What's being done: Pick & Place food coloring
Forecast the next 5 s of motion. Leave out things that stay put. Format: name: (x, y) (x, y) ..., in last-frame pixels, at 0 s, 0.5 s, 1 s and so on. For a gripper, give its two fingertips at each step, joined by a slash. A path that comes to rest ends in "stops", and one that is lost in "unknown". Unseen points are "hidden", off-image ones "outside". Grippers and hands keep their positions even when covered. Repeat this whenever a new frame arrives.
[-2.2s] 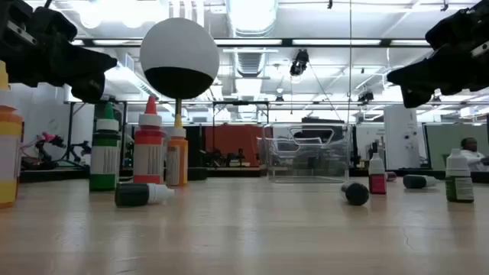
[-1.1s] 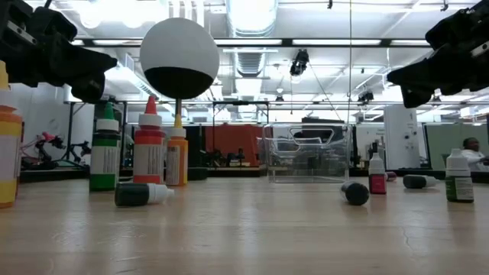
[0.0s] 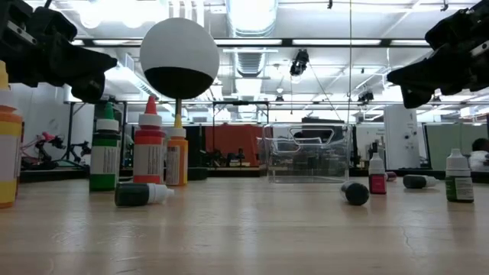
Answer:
robot's right gripper: (388, 79)/(388, 79) (388, 79)/(388, 79) (380, 61)/(380, 61) outside outside outside outside (364, 3)/(358, 7) (363, 18)/(355, 19) (362, 43)/(350, 43) (362, 75)/(350, 75)

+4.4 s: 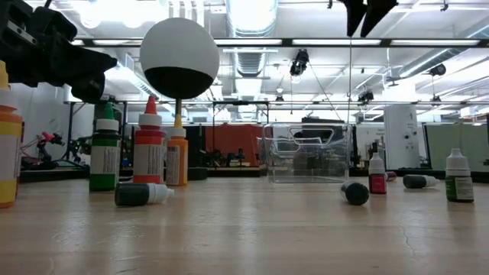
robot's right gripper: (361, 39)/(350, 38) (364, 68)/(352, 67) (368, 101)/(356, 102) (374, 137)/(361, 136) (380, 158)/(368, 156) (384, 171)/(372, 169) (384, 179)/(371, 176) (387, 180)/(374, 178) (387, 180)/(374, 178) (393, 180)/(379, 177) (396, 179)/(382, 176)

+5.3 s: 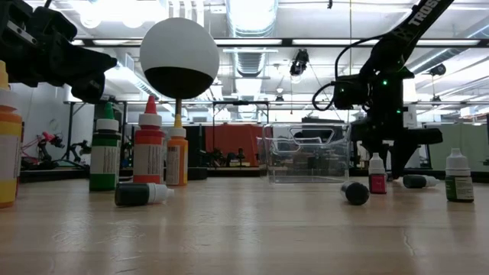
small red food coloring bottle: (387, 176) (387, 176) (387, 176) (386, 174) (381, 162) (378, 135) (375, 107) (356, 109) (336, 109) (312, 105) (292, 112)
robot's right gripper: (394, 178)/(381, 176) (389, 178)/(375, 176) (387, 181)/(377, 180) (381, 180)/(377, 179) (375, 165)/(372, 164) (372, 118)/(371, 119) (364, 107)/(364, 107) (351, 113)/(351, 113) (328, 105)/(329, 106) (305, 98)/(304, 99) (286, 106)/(285, 106)

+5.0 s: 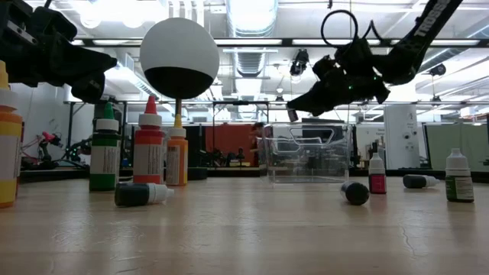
small red food coloring bottle: (292, 112) (284, 125) (280, 134) (278, 142) (279, 147) (279, 151) (280, 155) (281, 160) (281, 163) (277, 166) (274, 168)
robot's right gripper: (286, 106)/(285, 106) (279, 118)/(279, 119) (277, 129)/(276, 130) (271, 132)/(270, 133) (273, 138)/(272, 140) (273, 141)/(272, 142) (273, 146)/(273, 147) (276, 152)/(275, 153) (277, 155)/(276, 155) (271, 155)/(270, 156) (264, 162)/(264, 163)

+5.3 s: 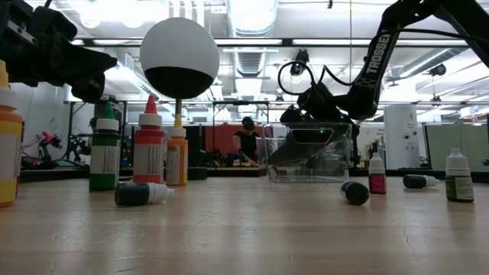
robot's right gripper: (265, 163)/(264, 164) (264, 157)/(263, 160) (267, 131)/(265, 136) (290, 94)/(290, 100) (327, 55)/(323, 66) (376, 61)/(373, 74) (408, 99)/(405, 111) (400, 146)/(400, 154) (385, 138)/(384, 144) (397, 125)/(391, 130) (398, 132)/(393, 135)

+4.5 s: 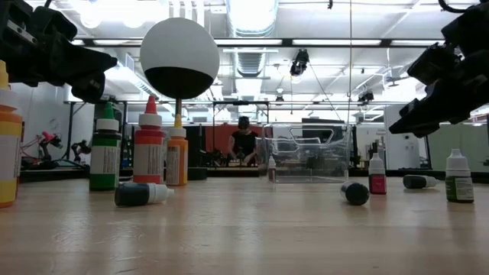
robot's right gripper: (397, 125)/(391, 130) (398, 132)/(393, 135) (404, 145)/(400, 147) (405, 153)/(399, 154) (403, 148)/(398, 149) (414, 147)/(412, 149) (428, 107)/(430, 116) (390, 45)/(404, 61) (360, 66)/(385, 80) (361, 99)/(383, 109) (345, 97)/(365, 106)

